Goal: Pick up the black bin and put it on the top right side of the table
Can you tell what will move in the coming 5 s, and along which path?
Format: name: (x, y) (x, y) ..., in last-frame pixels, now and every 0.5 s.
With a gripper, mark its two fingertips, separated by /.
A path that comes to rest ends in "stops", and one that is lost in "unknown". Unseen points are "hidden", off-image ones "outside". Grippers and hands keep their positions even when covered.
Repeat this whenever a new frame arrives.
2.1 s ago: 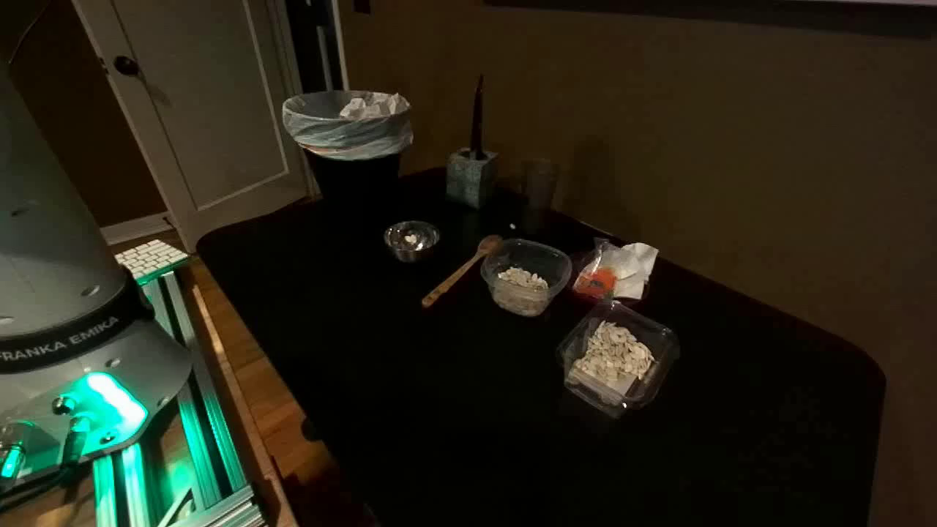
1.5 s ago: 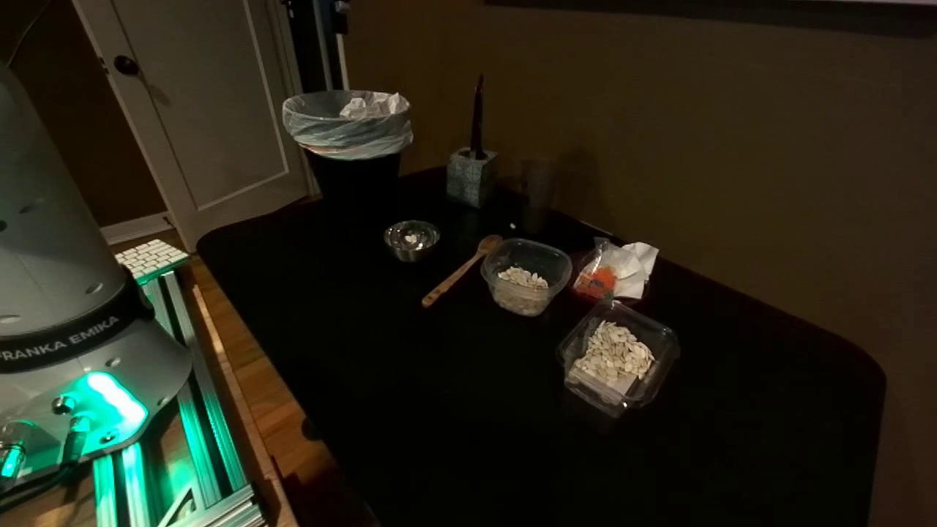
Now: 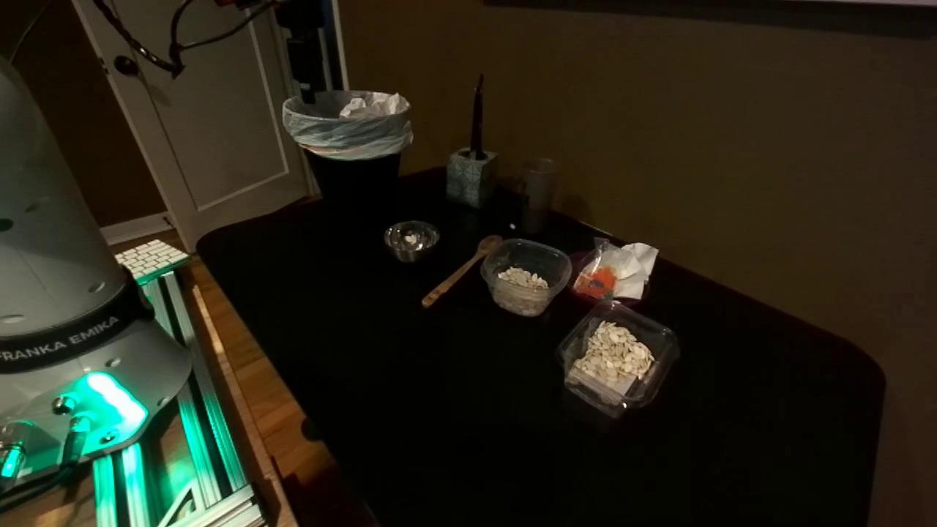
black bin with white liner: (353, 152) (353, 152) (353, 152) (353, 152) (354, 152) (361, 130) (383, 76) (376, 70) (372, 35) (379, 15) hidden
gripper: (313, 102)/(319, 90) (315, 104)/(328, 88) (324, 122)/(340, 106) (326, 144)/(335, 135) (332, 142)/(333, 141) (337, 109)/(337, 108) (343, 50)/(344, 49) (331, 52)/(332, 52) outside outside outside

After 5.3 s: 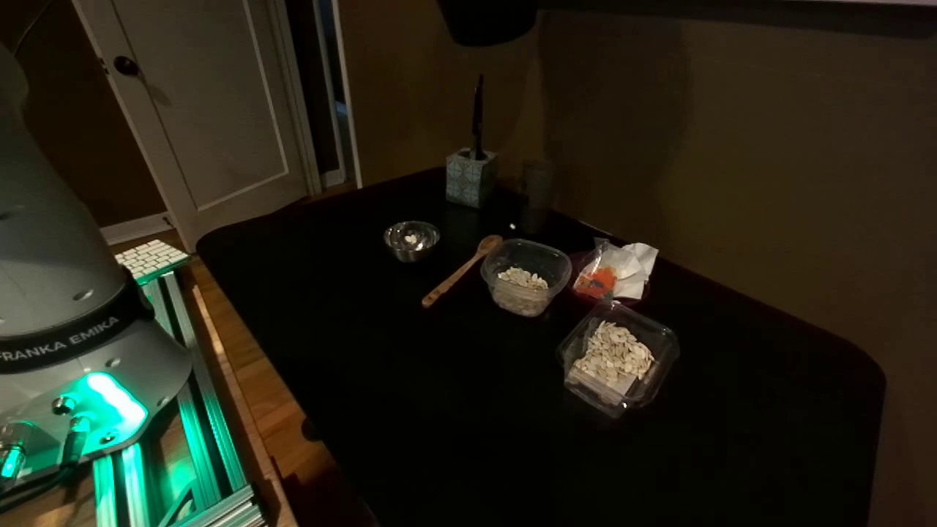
black bin with white liner: hidden hidden (632, 4) (675, 31) (723, 64) (720, 63) (757, 105) (806, 142) (834, 159) (851, 233) (852, 280)
gripper: outside outside outside outside outside outside outside (759, 37)/(764, 36) (756, 71)/(761, 71) (780, 151)/(784, 150) (779, 210)/(783, 210)

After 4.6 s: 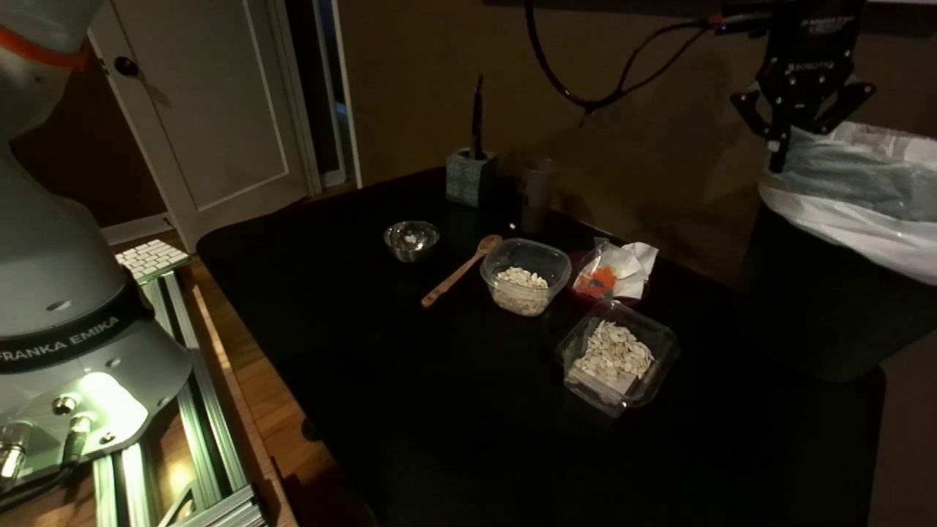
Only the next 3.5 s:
black bin with white liner: (855, 250) (852, 280) (854, 280) (858, 287) (862, 293) stops
gripper: (781, 171)/(785, 171) (778, 210)/(781, 210) (782, 215)/(786, 215) (790, 232)/(793, 232) (787, 240)/(791, 240) (780, 245)/(783, 245) (775, 238)/(799, 236) (769, 180)/(838, 170)

